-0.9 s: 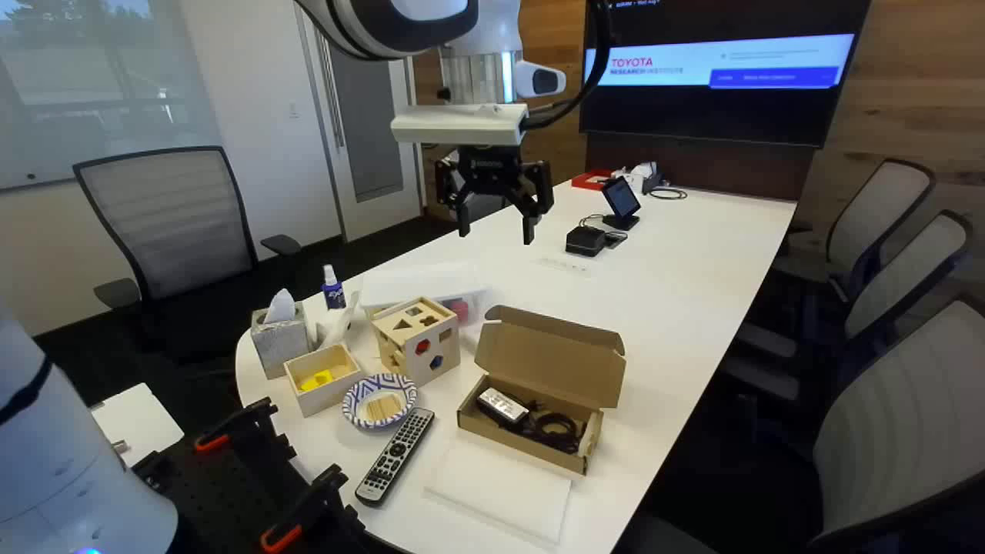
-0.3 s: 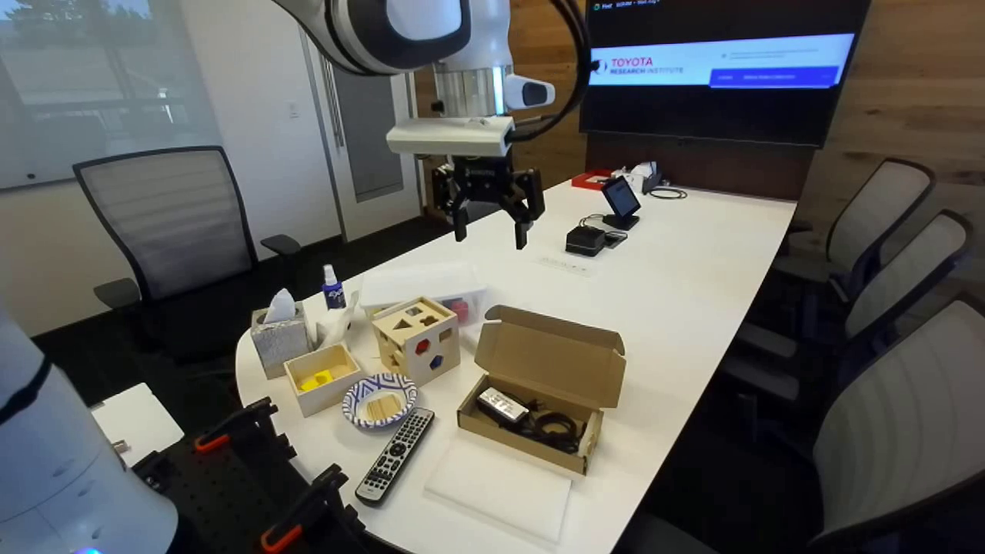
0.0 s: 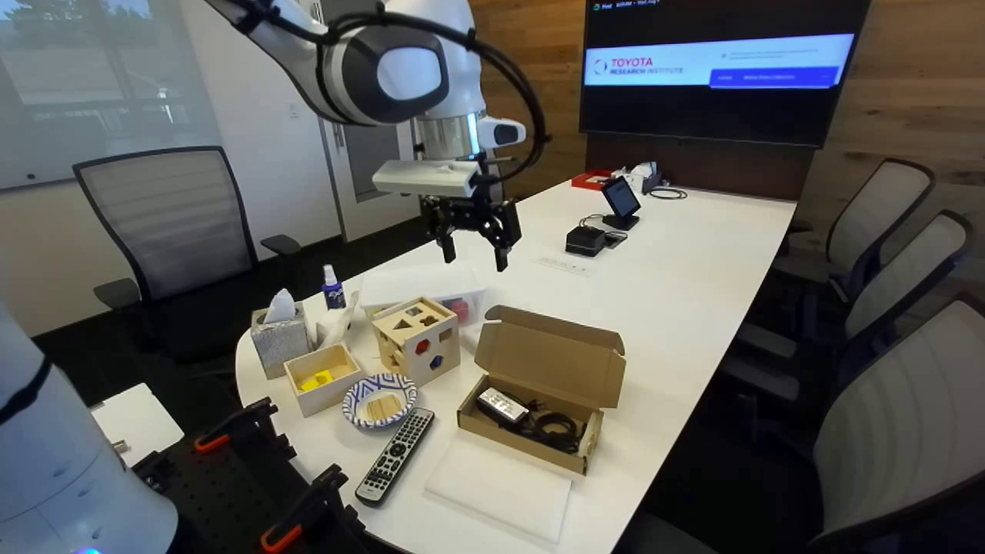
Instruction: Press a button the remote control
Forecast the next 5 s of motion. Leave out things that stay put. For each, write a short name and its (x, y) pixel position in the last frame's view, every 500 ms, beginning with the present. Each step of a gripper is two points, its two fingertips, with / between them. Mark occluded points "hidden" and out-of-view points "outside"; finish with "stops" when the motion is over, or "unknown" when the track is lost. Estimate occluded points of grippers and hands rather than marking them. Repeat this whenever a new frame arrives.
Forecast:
gripper: (502, 267)/(454, 260) (458, 321)/(423, 310) (419, 362)/(409, 355) (401, 391)/(401, 391) (397, 418)/(397, 418) (397, 432)/(397, 432) (391, 441)/(390, 440) (391, 447)/(391, 447) (397, 445)/(397, 445) stops

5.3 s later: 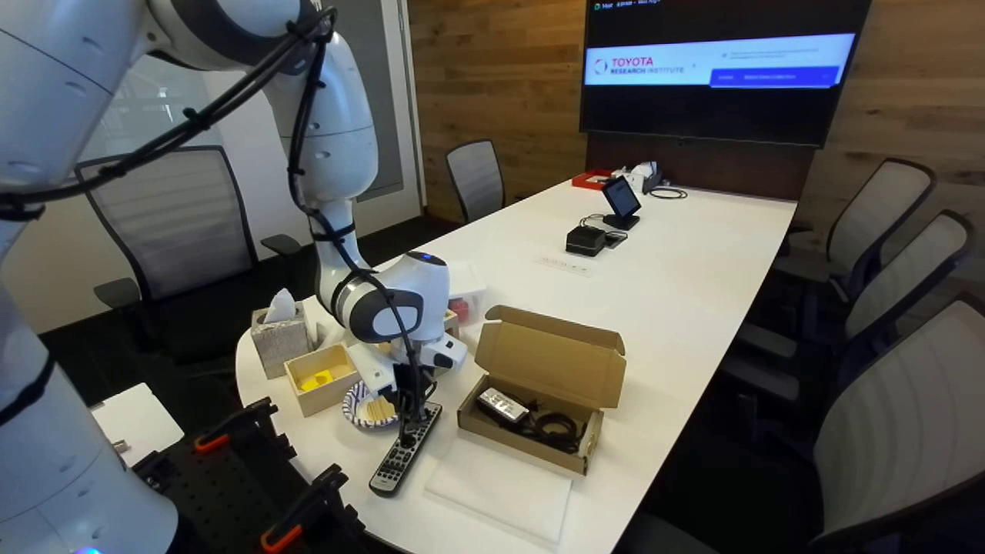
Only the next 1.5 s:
gripper: (406, 439)/(406, 439) (425, 413)/(425, 413) (459, 375)/(441, 365) (481, 330)/(445, 319)

